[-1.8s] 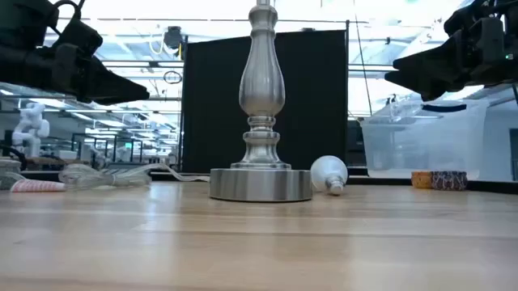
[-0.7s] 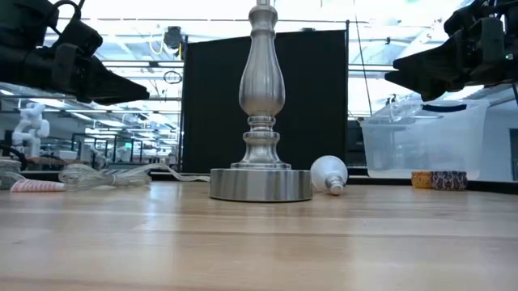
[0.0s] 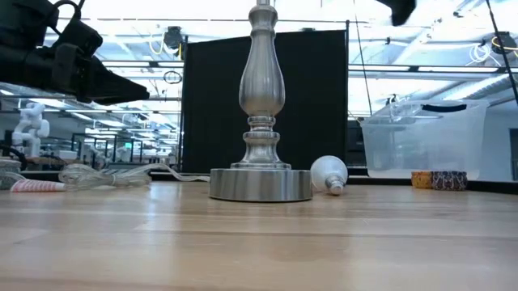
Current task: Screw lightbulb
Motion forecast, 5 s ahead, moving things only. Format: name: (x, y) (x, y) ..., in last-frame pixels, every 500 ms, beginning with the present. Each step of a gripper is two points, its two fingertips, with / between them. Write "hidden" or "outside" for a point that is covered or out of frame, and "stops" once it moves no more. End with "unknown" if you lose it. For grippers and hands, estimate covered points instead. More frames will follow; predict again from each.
white light bulb: (329, 175) (329, 175) (329, 175) (329, 175) (329, 175) (329, 175) (336, 175) (340, 175) (338, 175) (331, 171) (320, 156)
robot's left gripper: (152, 96)/(147, 93) (152, 95)/(147, 91) (154, 72)/(151, 62) (154, 66)/(151, 56) stops
robot's right gripper: outside outside/(325, 13) (316, 92)/(333, 107) (322, 105)/(344, 124) (313, 80)/(341, 103) (322, 131)/(361, 147) (330, 170)/(371, 179) (329, 176)/(370, 184) (333, 176)/(364, 182) (326, 172)/(356, 179) (313, 145)/(339, 152)

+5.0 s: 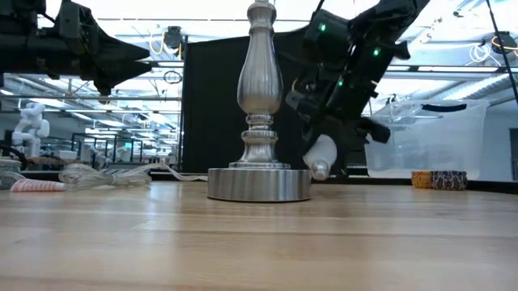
white light bulb: (320, 156) (324, 85) (327, 2) hidden hidden hidden hidden hidden hidden hidden hidden
robot's left gripper: (154, 67)/(151, 56) (154, 68)/(151, 57) (154, 68)/(151, 56) (154, 69)/(151, 57) (154, 70)/(151, 59) (154, 70)/(151, 59) (154, 70)/(151, 59) (154, 70)/(151, 59) (154, 68)/(146, 53) (157, 47)/(145, 31) (202, 37)/(193, 23)
robot's right gripper: (313, 145)/(339, 152) (317, 64)/(338, 76) outside outside outside outside outside outside stops

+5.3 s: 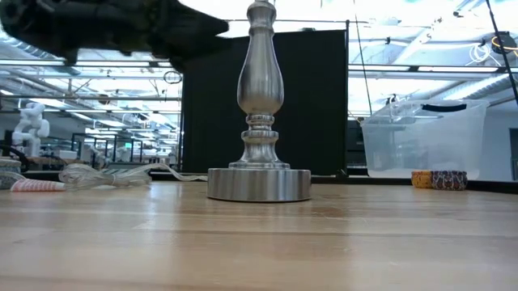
robot's left gripper: (237, 28)/(233, 12) (276, 45)/(278, 30) (276, 49)/(278, 35) (276, 50)/(278, 36) (276, 50)/(278, 36) (277, 51)/(278, 37) (277, 50)/(278, 36) (276, 50)/(277, 36) (276, 50)/(277, 36) (277, 40)/(278, 29) (277, 27)/(278, 12)

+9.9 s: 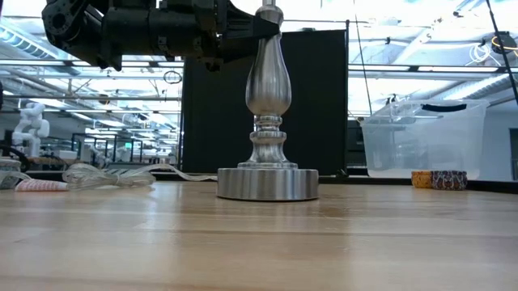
robot's left gripper: (275, 29)/(278, 16) (273, 21)/(275, 8) (272, 20)/(274, 7) (273, 30)/(276, 17) (274, 39)/(277, 23) (271, 31)/(274, 10) (243, 7)/outside outside outside outside outside

